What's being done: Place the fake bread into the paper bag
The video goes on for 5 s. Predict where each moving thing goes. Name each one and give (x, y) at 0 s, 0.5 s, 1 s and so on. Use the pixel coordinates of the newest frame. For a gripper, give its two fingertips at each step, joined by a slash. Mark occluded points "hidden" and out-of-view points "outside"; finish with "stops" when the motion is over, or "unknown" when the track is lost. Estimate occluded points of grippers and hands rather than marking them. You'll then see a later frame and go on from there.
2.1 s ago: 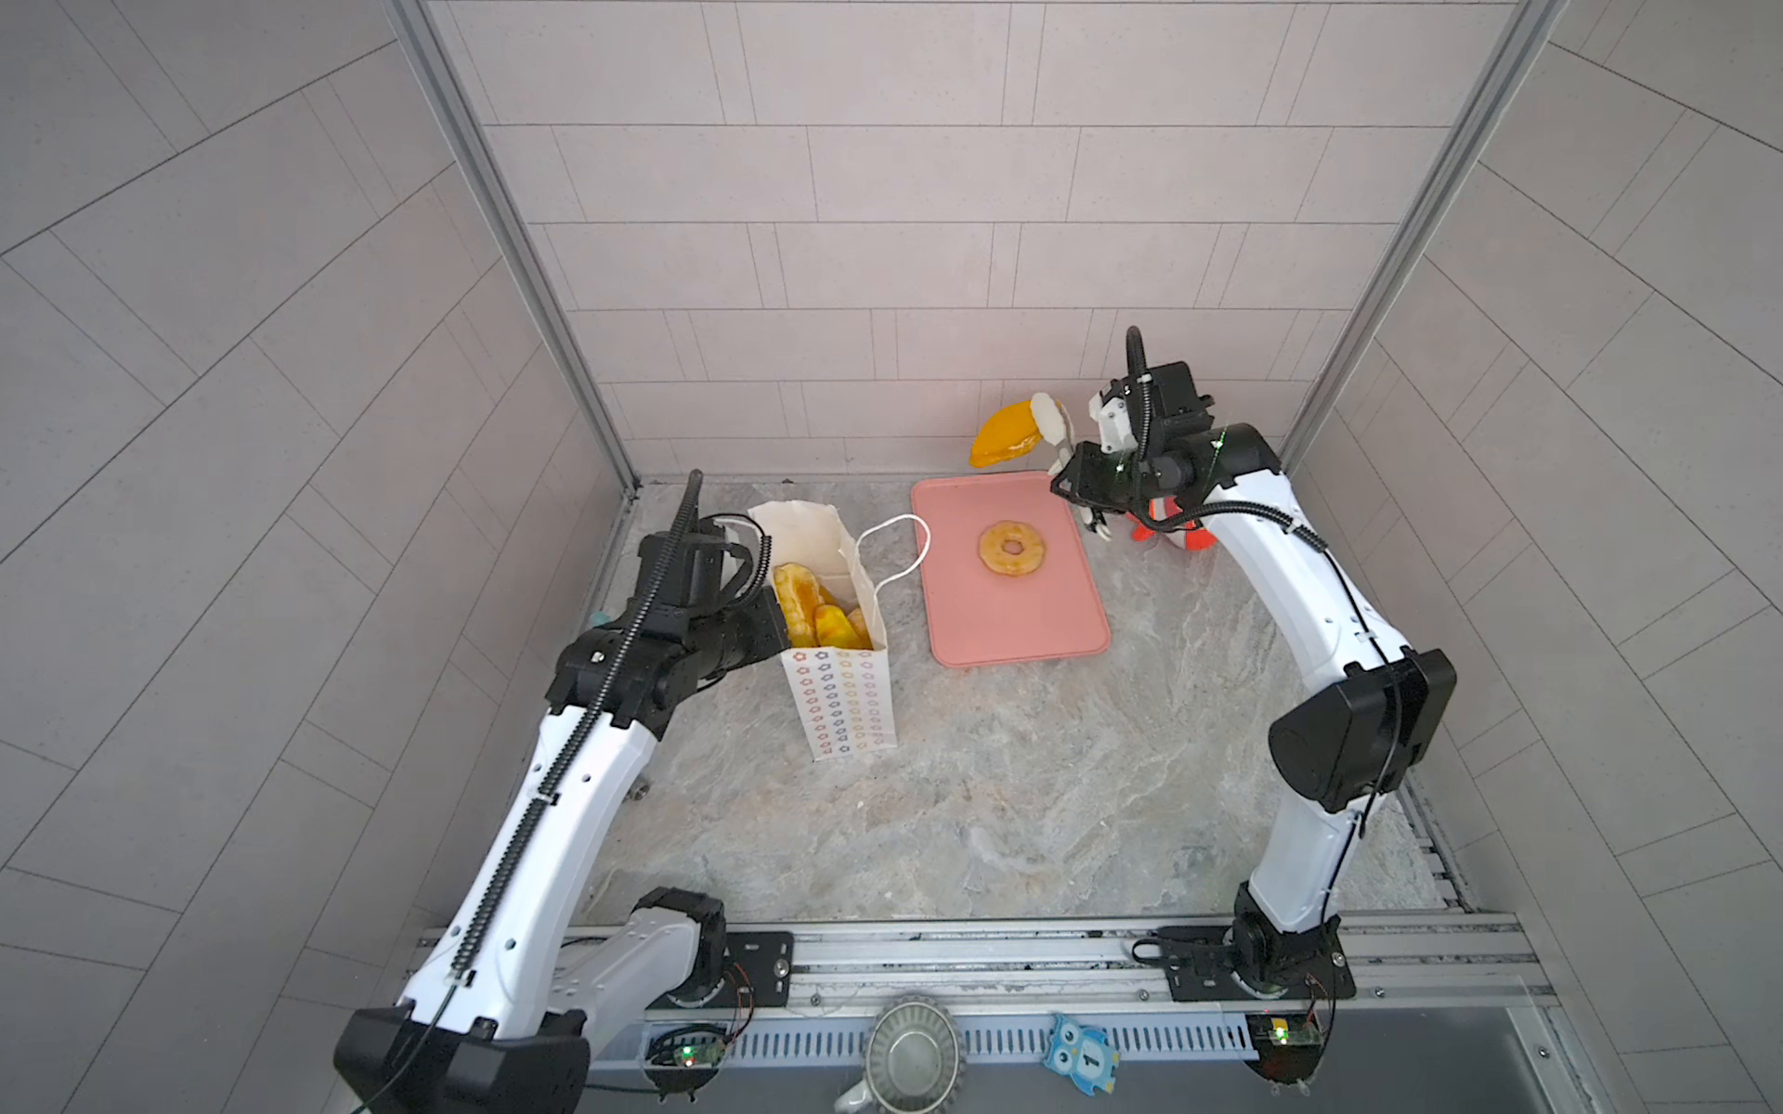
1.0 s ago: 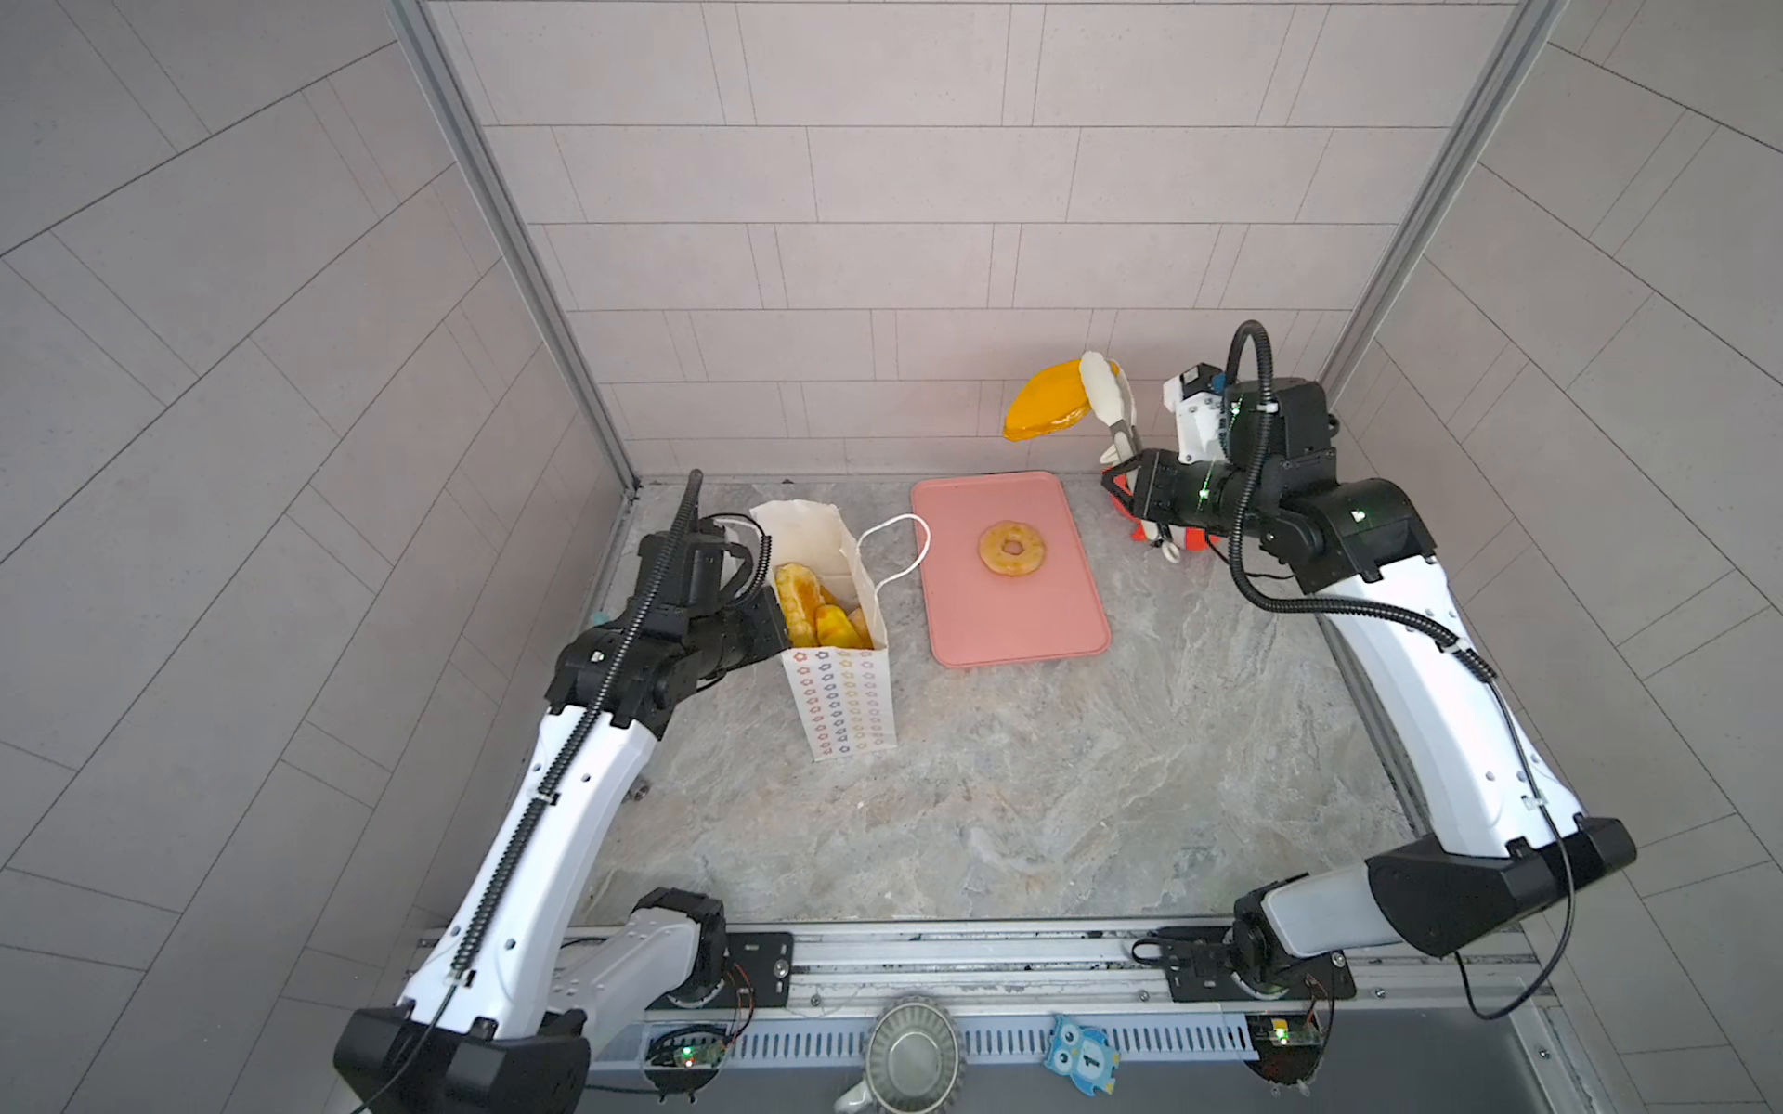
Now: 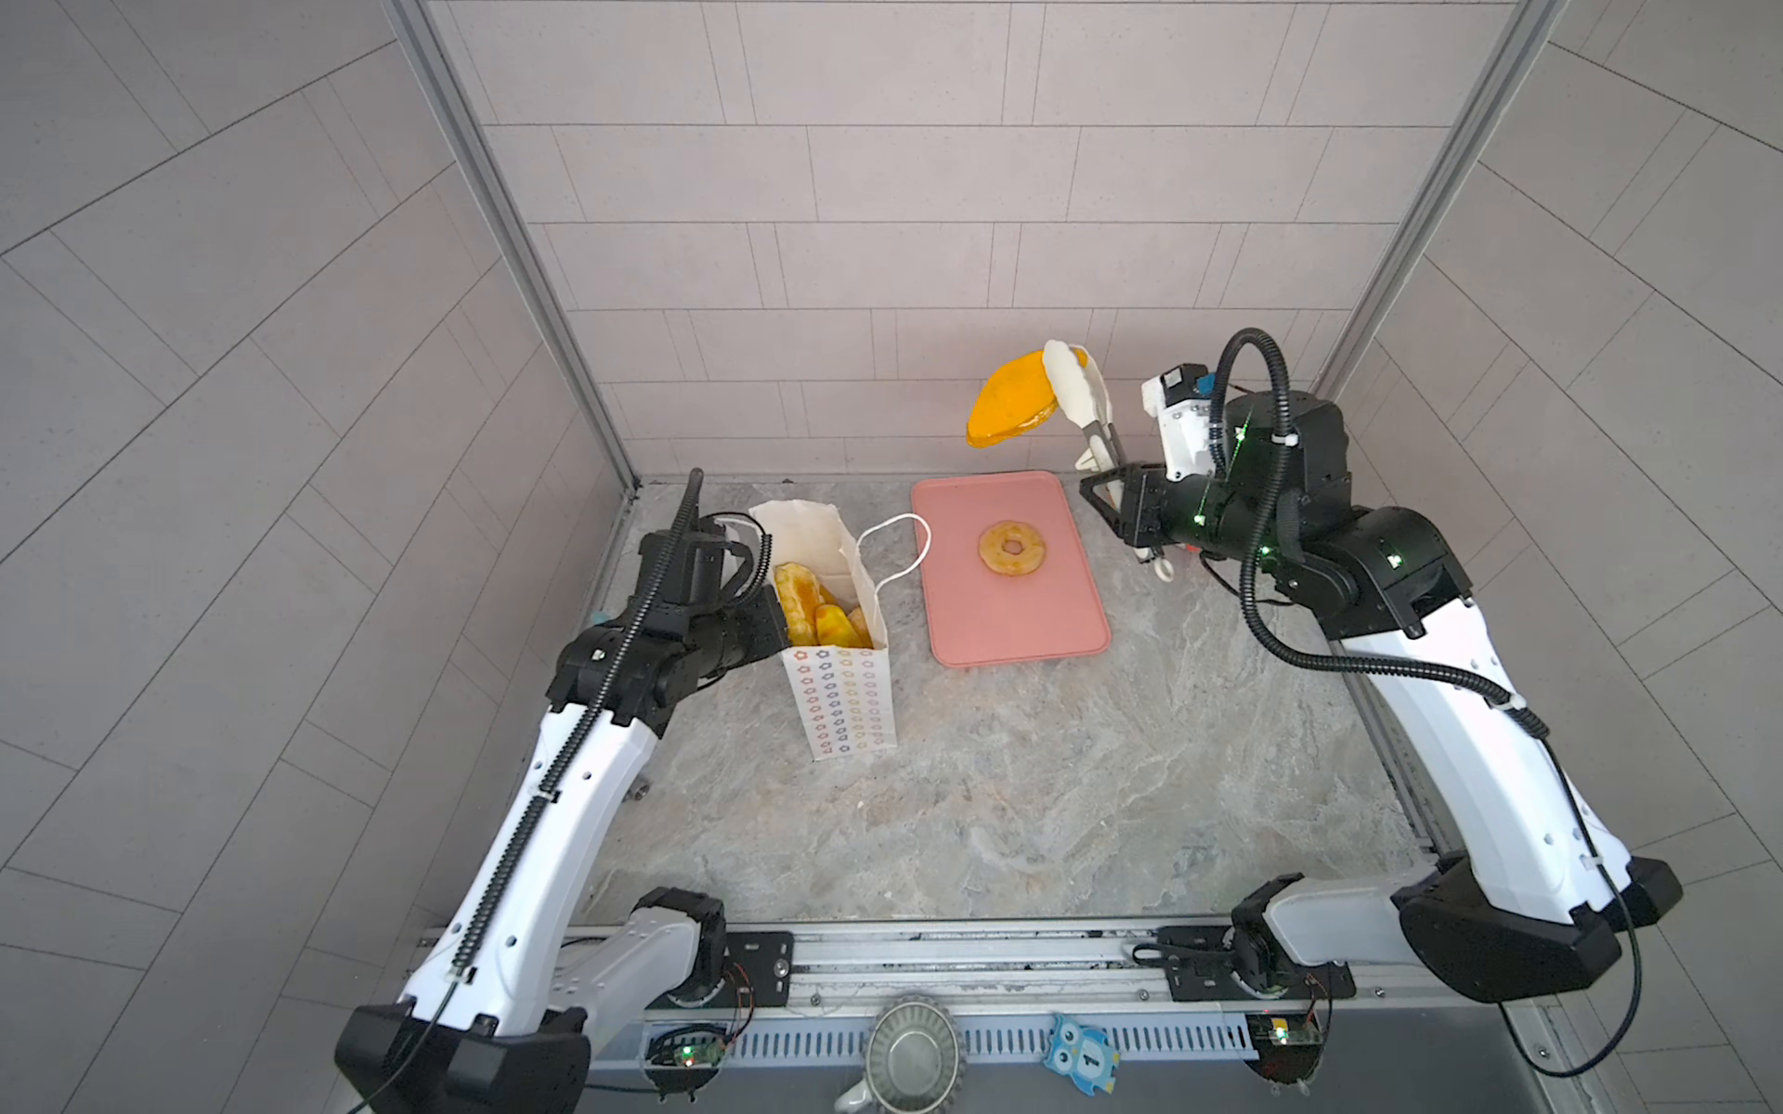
orange oval bread: (1020, 395) (953, 407) (899, 446) (846, 486) (818, 516) (812, 545) (817, 576) stops
white-tipped tongs: (1109, 457) (1053, 465) (996, 489) (939, 514) (902, 534) (884, 560) (874, 579) (872, 578) (894, 548) (953, 496) (1018, 482)
right gripper: (1089, 485)/(1125, 468) (1039, 501)/(1075, 482) (993, 527)/(1021, 505) (946, 552)/(966, 528) (913, 573)/(930, 546) (893, 592)/(909, 564) (880, 605)/(899, 579) (875, 609)/(901, 575) (893, 583)/(925, 549) (955, 532)/(991, 505) (1012, 514)/(1050, 494)

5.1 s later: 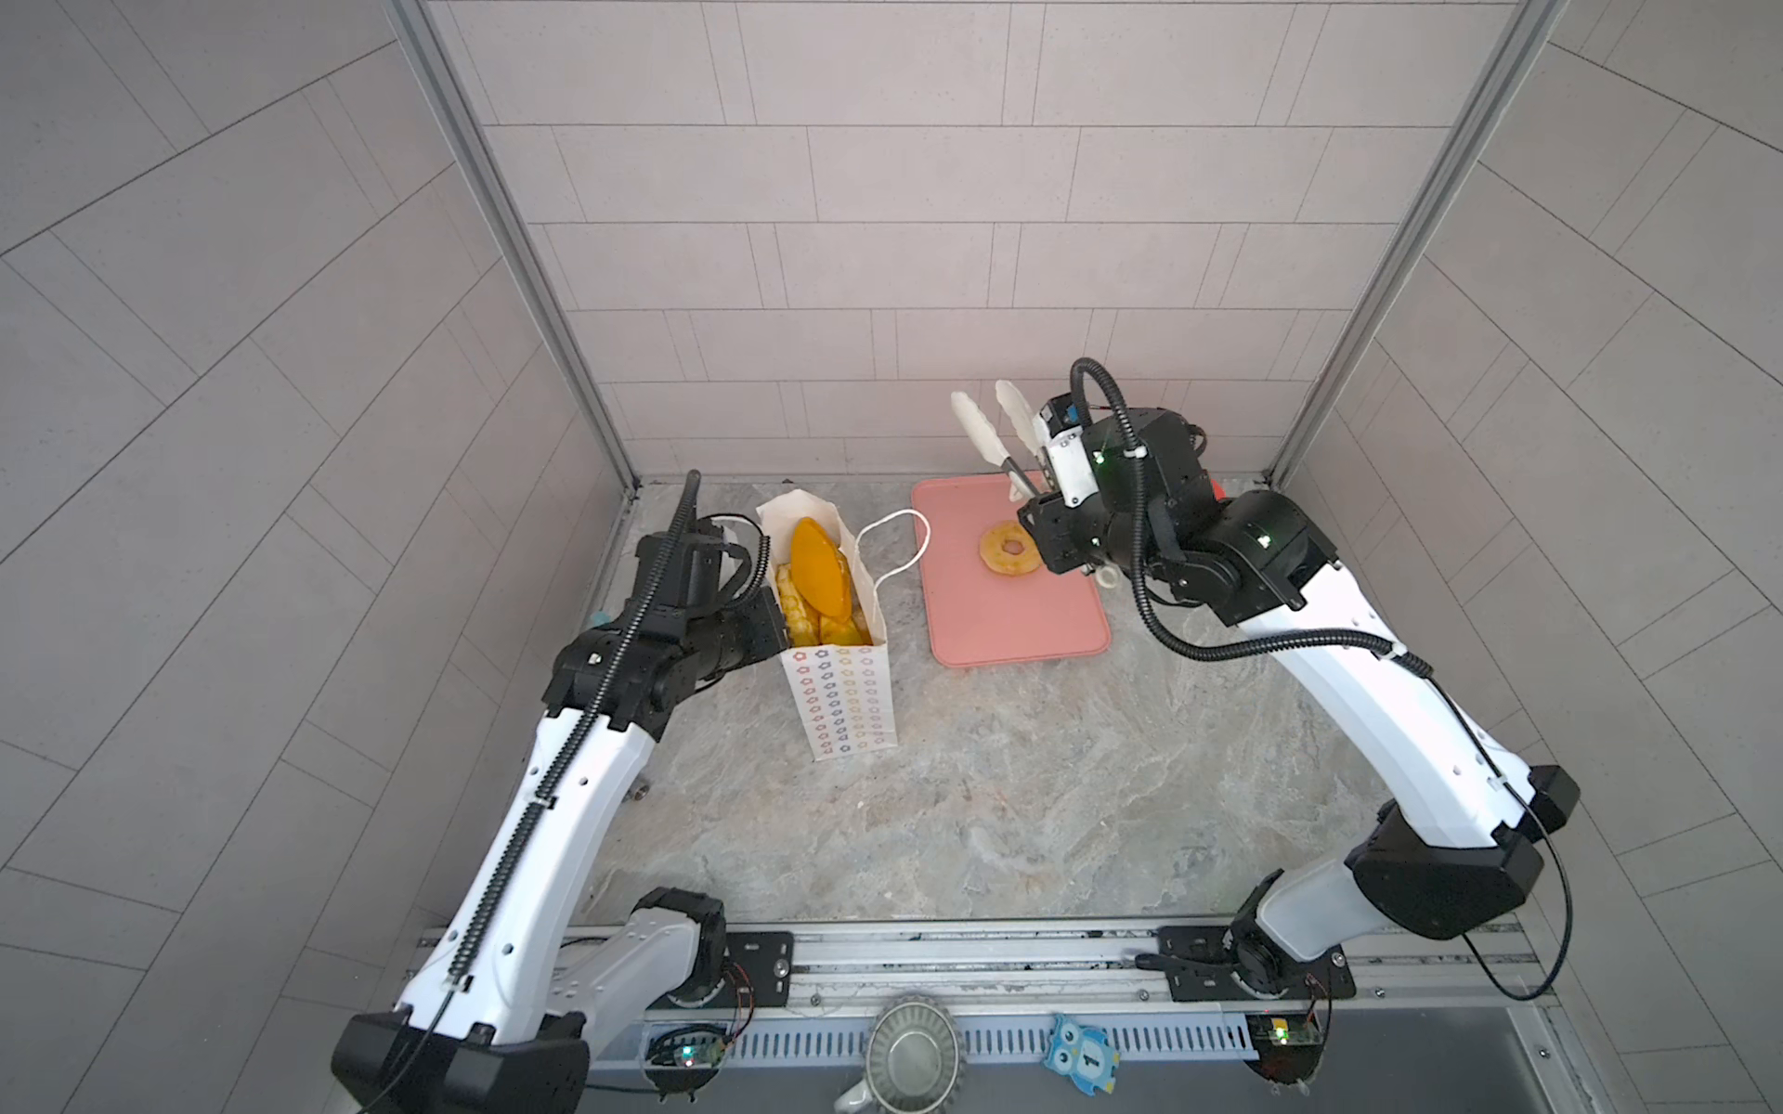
ring-shaped bread: (1011, 549) (1011, 549) (1011, 549) (1011, 549) (1011, 549) (1011, 549) (1011, 549) (1011, 549) (1015, 544) (1021, 519) (1032, 488)
white-tipped tongs: (1031, 482) (1084, 506) (1086, 528) (1083, 540) (1077, 561) (1068, 566) (1059, 568) (1056, 571) (1061, 571) (1070, 555) (1083, 535)
right gripper: (1022, 512)/(1061, 493) (1070, 533)/(1103, 517) (1072, 553)/(1103, 536) (1066, 565)/(1097, 545) (1060, 583)/(1091, 560) (1053, 586)/(1082, 564) (1047, 588)/(1075, 565) (1042, 590)/(1070, 568) (1049, 588)/(1069, 571) (1057, 574)/(1078, 557) (1068, 555)/(1092, 539)

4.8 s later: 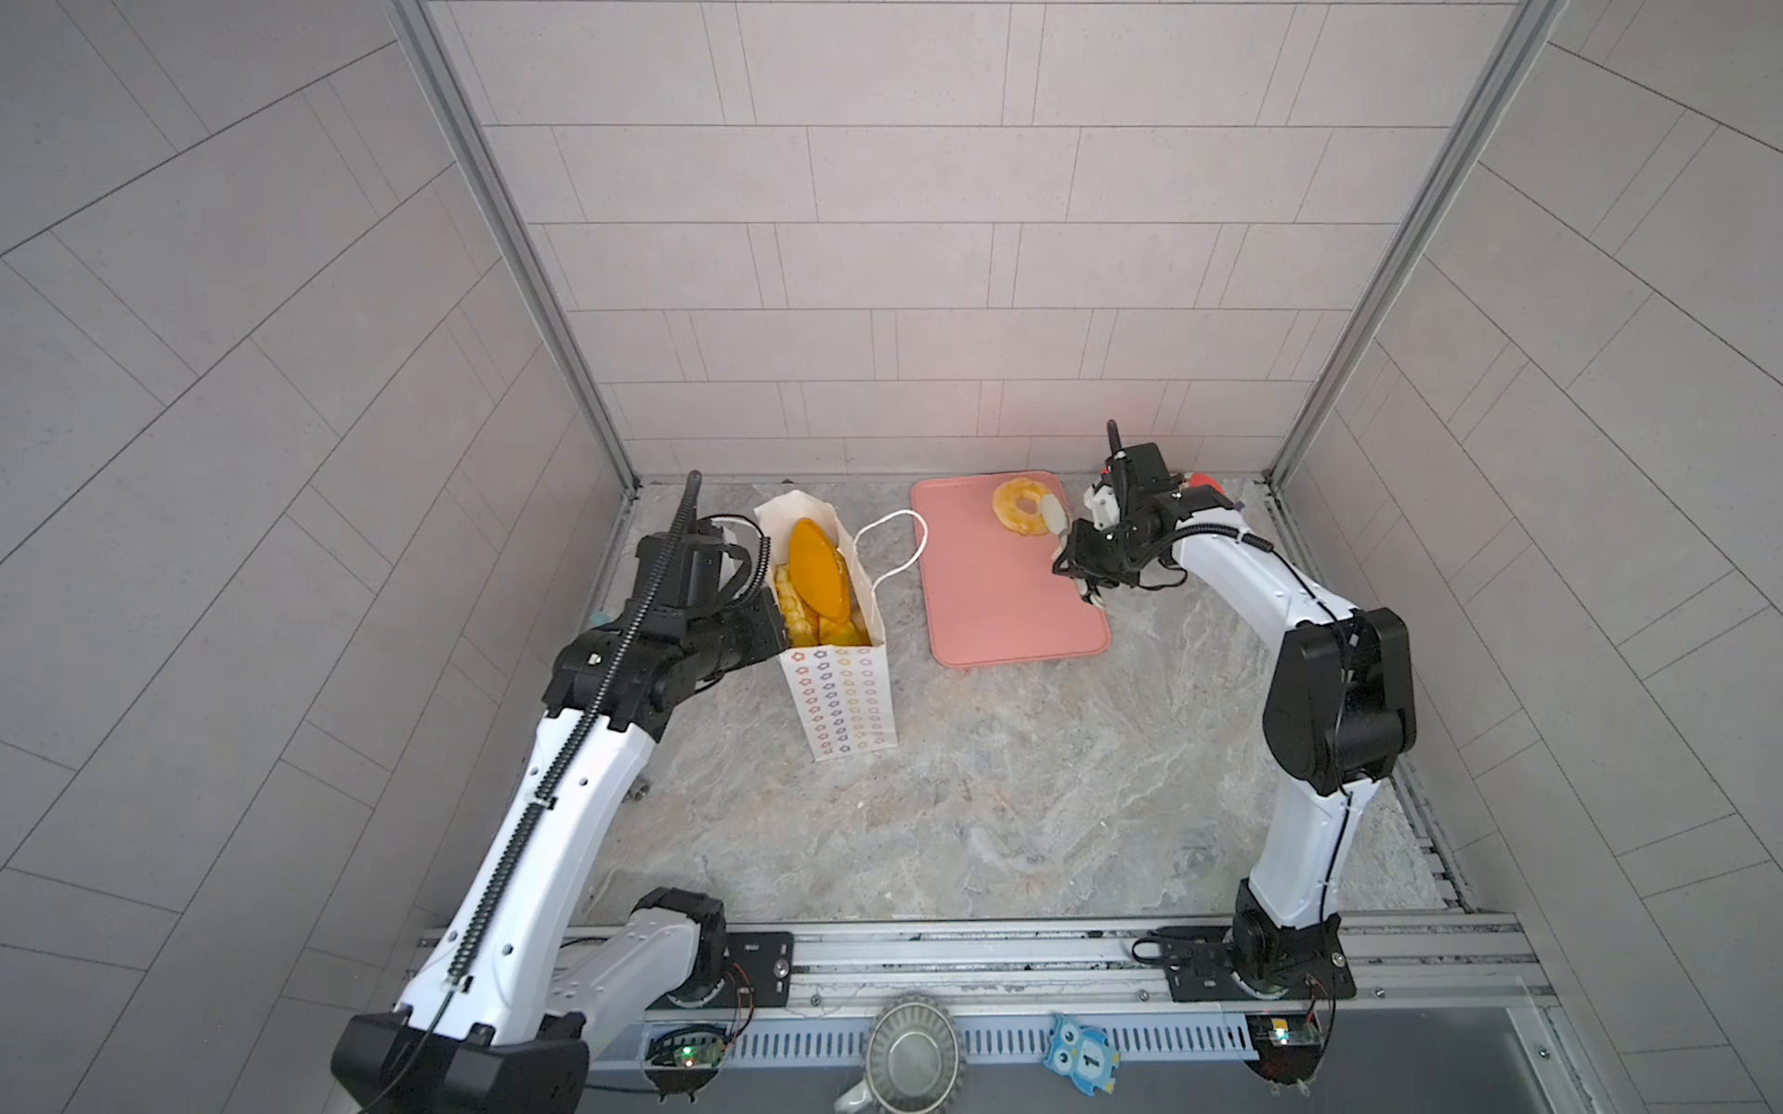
ring-shaped bread: (1025, 504) (1042, 465) (1066, 431) (1065, 416) (1034, 403) (987, 402) (932, 421) (872, 464) (839, 519) (831, 546) (823, 589)
white-tipped tongs: (1075, 546) (1095, 518) (1119, 498) (1123, 492) (1103, 485) (1070, 484) (1027, 497) (973, 522) (930, 558) (911, 577) (895, 595)
right gripper: (1061, 565)/(1084, 549) (1078, 540)/(1103, 524) (1100, 518)/(1127, 504) (1104, 511)/(1133, 497) (1085, 509)/(1118, 494) (1055, 513)/(1089, 495) (1019, 529)/(1050, 510) (974, 555)/(1000, 532) (933, 591)/(954, 564) (911, 610)/(933, 582) (897, 624)/(919, 596)

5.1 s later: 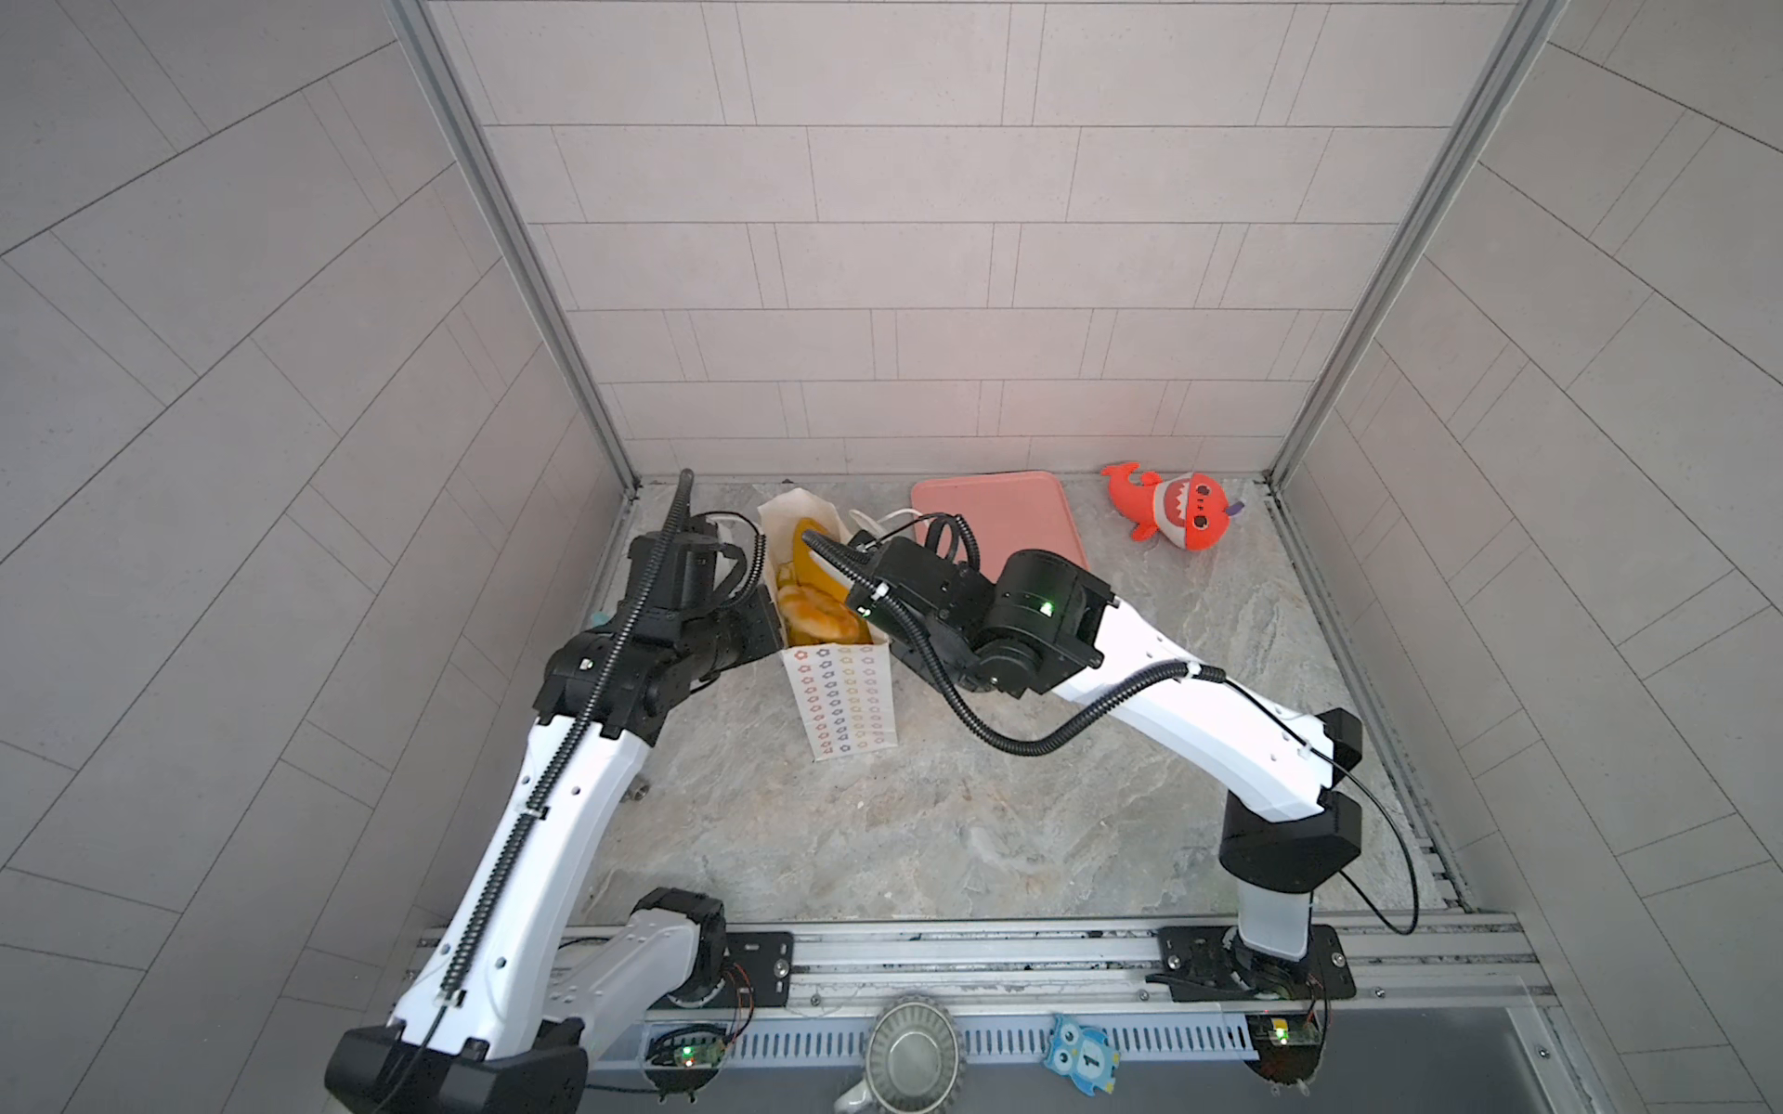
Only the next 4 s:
white-tipped tongs: (891, 599) (897, 568) (1068, 516) (1182, 522) (1197, 596) (1191, 633) stops
left gripper: (777, 602)/(769, 604) (794, 588)/(763, 571) (750, 581)/(725, 547) (714, 598)/(692, 559) (699, 637)/(671, 608) (713, 641)/(673, 622) (725, 632)/(679, 624) (738, 627)/(686, 622) (752, 625)/(693, 619)
right gripper: (894, 627)/(917, 599) (897, 607)/(931, 571) (1059, 548)/(1101, 531) (1166, 544)/(1210, 540) (1176, 603)/(1215, 603) (1159, 617)/(1214, 617) (1174, 629)/(1232, 629) (1169, 630)/(1233, 630) (1158, 628)/(1228, 628)

